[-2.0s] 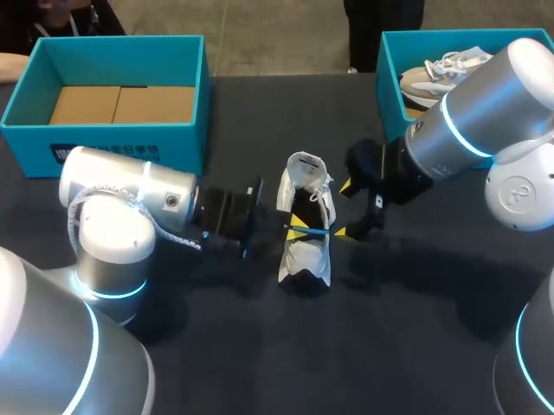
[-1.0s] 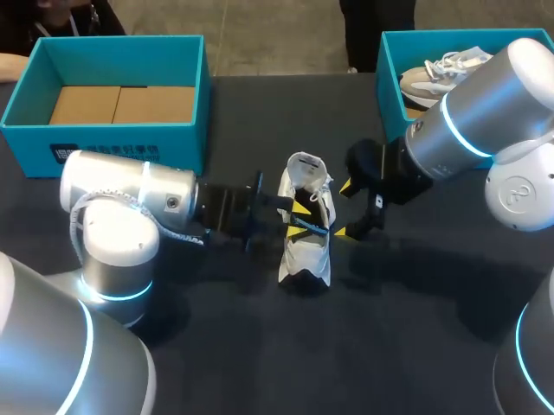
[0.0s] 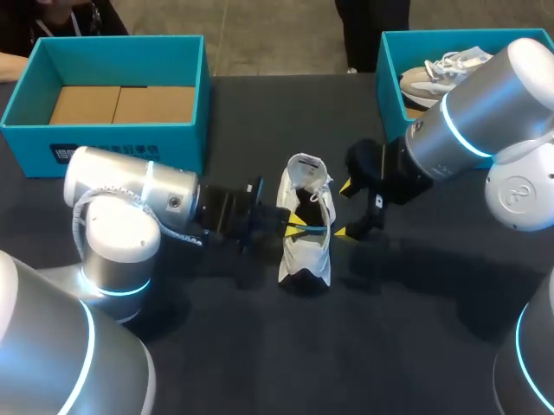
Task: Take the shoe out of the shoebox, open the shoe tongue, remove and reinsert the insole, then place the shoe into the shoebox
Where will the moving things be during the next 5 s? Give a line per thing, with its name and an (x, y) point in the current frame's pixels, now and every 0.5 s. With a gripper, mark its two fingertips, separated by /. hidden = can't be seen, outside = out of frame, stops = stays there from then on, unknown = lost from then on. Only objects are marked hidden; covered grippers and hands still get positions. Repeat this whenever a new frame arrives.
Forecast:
robot's left gripper: (304, 226)/(304, 227) (309, 212)/(306, 224) (307, 231)/(306, 233) (309, 222)/(307, 230) (309, 200)/(304, 226) (306, 203)/(304, 208) (301, 207)/(300, 208) (312, 199)/(311, 200) (313, 197)/(312, 198) (311, 201)/(310, 201) (309, 202)/(309, 202)
robot's right gripper: (340, 235)/(344, 197) (340, 235)/(344, 197) (340, 235)/(344, 197) (340, 235)/(344, 197) (340, 235)/(344, 197) (340, 235)/(344, 197) (353, 235)/(356, 196) (374, 226)/(374, 187) (404, 214)/(403, 174) (428, 208)/(423, 168) (438, 204)/(435, 163)

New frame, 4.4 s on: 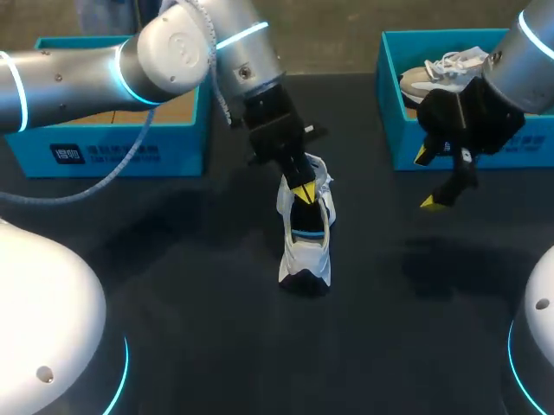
robot's left gripper: (311, 200)/(311, 200) (310, 201)/(309, 201) (303, 210)/(302, 210) (305, 221)/(305, 221) (314, 232)/(314, 232) (300, 231)/(300, 231) (310, 239)/(309, 239) (307, 256)/(306, 256) (305, 238)/(304, 238) (305, 238)/(304, 238) (301, 210)/(300, 210)
robot's right gripper: (426, 207)/(420, 167) (438, 205)/(435, 166) (441, 208)/(441, 166) stops

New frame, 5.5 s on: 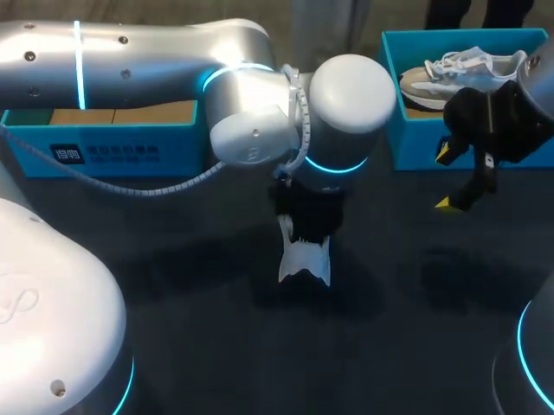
robot's left gripper: (316, 211)/(286, 214) (321, 213)/(277, 213) (323, 201)/(278, 201) (323, 177)/(277, 174) (314, 161)/(273, 158) (309, 170)/(286, 168) (315, 180)/(294, 177) (313, 200)/(291, 197) (316, 177)/(294, 176) (315, 204)/(295, 202) (312, 207)/(293, 208)

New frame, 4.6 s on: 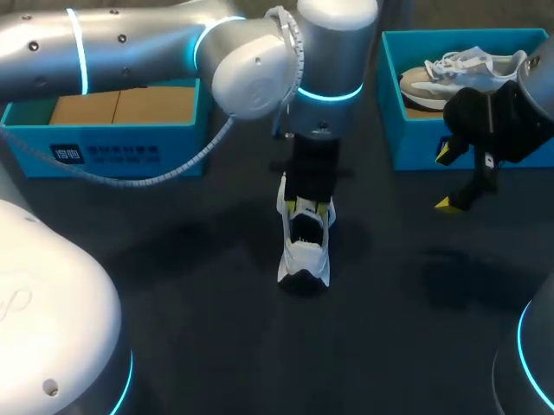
robot's left gripper: (314, 209)/(295, 207) (312, 204)/(293, 206) (309, 213)/(293, 220) (308, 203)/(286, 222) (309, 200)/(279, 227) (299, 200)/(280, 238) (290, 218)/(280, 261) (305, 239)/(297, 283) (307, 253)/(301, 293) (310, 271)/(309, 286) (307, 276)/(306, 285)

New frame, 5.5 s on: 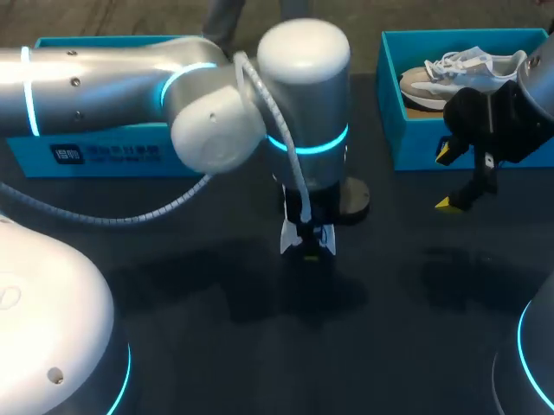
white sneaker with black logo: (308, 195) (304, 157) (302, 145) (301, 132) (292, 118) (281, 104) (245, 90) (189, 78) (131, 69) (76, 62) (39, 53)
robot's left gripper: (312, 248)/(312, 257) (306, 211)/(305, 220) (299, 185)/(298, 194) (302, 184)/(301, 193) (296, 178)/(294, 187) (281, 160)/(278, 168) (235, 142)/(232, 150) (175, 126)/(170, 134) (109, 113)/(104, 119) (48, 103)/(43, 109) (17, 94)/(13, 100)

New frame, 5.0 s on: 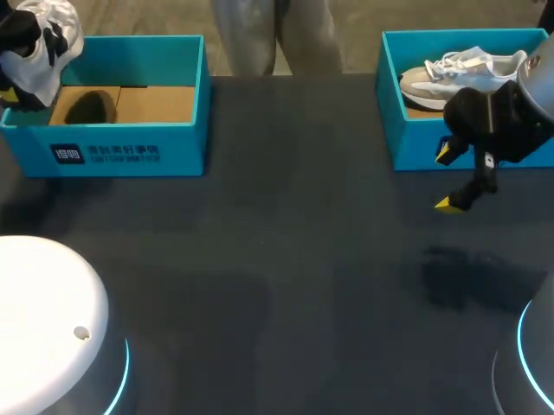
white sneaker with black logo: (39, 53) (42, 37) (43, 38) (62, 41) (82, 41) (86, 67) (84, 66) (89, 71) (97, 83) (103, 97) (109, 109)
robot's left gripper: (17, 94)/(13, 100) (20, 78)/(16, 84) (20, 79)/(16, 85) (10, 69)/(1, 73) (7, 58)/outside (5, 59)/outside (2, 61)/outside (14, 67)/(4, 66) (27, 84)/(18, 83) (37, 102)/(28, 101) (44, 120)/(35, 119)

